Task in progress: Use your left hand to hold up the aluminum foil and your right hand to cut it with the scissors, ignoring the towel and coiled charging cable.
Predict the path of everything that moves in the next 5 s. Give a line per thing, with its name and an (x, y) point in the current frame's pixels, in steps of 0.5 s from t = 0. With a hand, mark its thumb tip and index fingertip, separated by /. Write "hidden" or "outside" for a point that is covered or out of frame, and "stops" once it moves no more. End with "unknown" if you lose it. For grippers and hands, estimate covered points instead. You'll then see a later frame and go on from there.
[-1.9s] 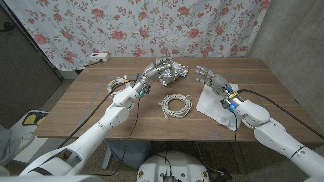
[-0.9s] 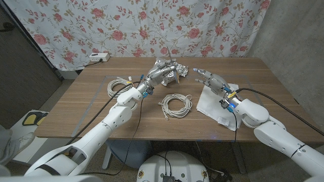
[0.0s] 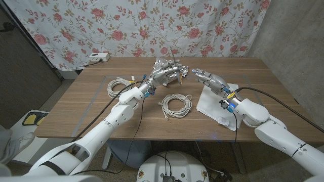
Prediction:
grey and orange scissors: (178, 70) (180, 71) (181, 72) (182, 72) (183, 72) (183, 72) (184, 73) stops
left robot hand: (179, 68)/(179, 61) (180, 69)/(181, 62) (181, 69)/(182, 62) (182, 69)/(183, 62) (182, 69)/(184, 62) (183, 69)/(185, 62) (184, 70)/(185, 62) (184, 70)/(186, 63) stops
right robot hand: (196, 74)/(192, 70) (194, 76)/(191, 70) (193, 79)/(190, 71) (192, 81)/(189, 73) (192, 82)/(189, 75) (192, 84)/(189, 76) (192, 84)/(189, 77) (191, 85)/(189, 78) stops

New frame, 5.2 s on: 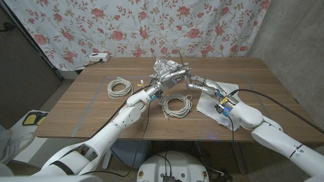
grey and orange scissors: (185, 74) (186, 74) (187, 74) (188, 74) (189, 74) (189, 74) (190, 74) (190, 74) (190, 75) (192, 75) (193, 76)
left robot hand: (186, 71)/(188, 64) (186, 71)/(188, 63) (188, 71)/(190, 63) (189, 71)/(191, 63) (190, 71)/(192, 64) (190, 72)/(192, 64) (190, 72)/(192, 64) (190, 71)/(192, 63) (191, 71)/(193, 63) (193, 72)/(195, 64) (194, 72)/(196, 64)
right robot hand: (189, 85)/(187, 78) (188, 84)/(186, 77) (189, 83)/(185, 78) (190, 83)/(185, 79) (190, 84)/(182, 81) (190, 84)/(182, 81) (190, 84)/(182, 82) (188, 85)/(182, 82) (188, 86)/(182, 82) (188, 86)/(183, 83) (190, 86)/(185, 83)

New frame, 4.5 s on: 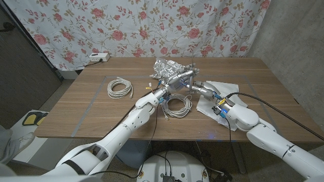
grey and orange scissors: (192, 75) (193, 76) (195, 76) (196, 76) (196, 76) (196, 77) (196, 78) (196, 79) stops
right robot hand: (188, 86)/(183, 83) (190, 86)/(185, 83) (192, 85)/(187, 83) (193, 85)/(189, 83) (194, 85)/(189, 83) (194, 85)/(189, 83) (194, 85)/(190, 83) (194, 87)/(190, 85) (194, 90)/(189, 89) (195, 89)/(191, 88) (196, 89)/(192, 87)

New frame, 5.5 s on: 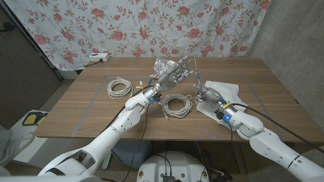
grey and orange scissors: (198, 80) (199, 77) (199, 76) (200, 75) (201, 74) (202, 73) (202, 73) (202, 74) (202, 73) (200, 75) (198, 79)
left robot hand: (183, 68)/(187, 57) (174, 65)/(179, 54) (170, 64)/(174, 53) (168, 65)/(171, 53) (166, 66)/(170, 54) (165, 66)/(169, 55) (165, 66)/(169, 55) (165, 66)/(169, 55) (162, 66)/(165, 55) (155, 65)/(157, 55) (148, 65)/(151, 56)
right robot hand: (198, 87)/(194, 85) (199, 84)/(195, 83) (200, 82)/(195, 81) (200, 79)/(195, 81) (201, 74)/(195, 81) (203, 66)/(190, 83) (201, 65)/(186, 82) (199, 66)/(182, 81) (197, 66)/(181, 81) (195, 68)/(179, 85) (192, 73)/(177, 90)

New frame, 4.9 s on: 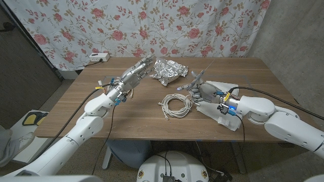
grey and orange scissors: (198, 78) (195, 82) (193, 85) (191, 87) (189, 89) (188, 90) (187, 91) (186, 93) (185, 95) stops
left robot hand: (149, 65)/(152, 56) (144, 66)/(147, 58) (142, 67)/(145, 58) (141, 66)/(144, 58) (142, 68)/(144, 59) (144, 71)/(144, 61) (146, 73)/(145, 63) (149, 74)/(146, 64) (152, 75)/(147, 64) (155, 76)/(148, 65) (159, 78)/(152, 67)
right robot hand: (192, 72)/(178, 89) (189, 76)/(175, 94) (186, 79)/(173, 97) (185, 81)/(172, 98) (183, 83)/(171, 101) (181, 85)/(169, 103) (180, 86)/(169, 105) (179, 89)/(167, 108) (178, 92)/(167, 112) (177, 94)/(166, 113) (176, 94)/(166, 114)

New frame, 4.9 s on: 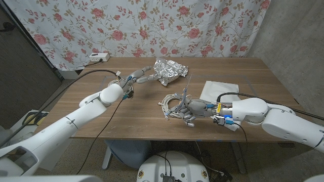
left robot hand: (158, 77)/(151, 67) (160, 79)/(154, 68) (161, 82)/(155, 70) (162, 82)/(157, 72) (163, 82)/(160, 73) (164, 82)/(162, 73) (165, 82)/(163, 74) (166, 82)/(164, 74) (167, 81)/(164, 72) (168, 79)/(162, 68) (169, 79)/(164, 68)

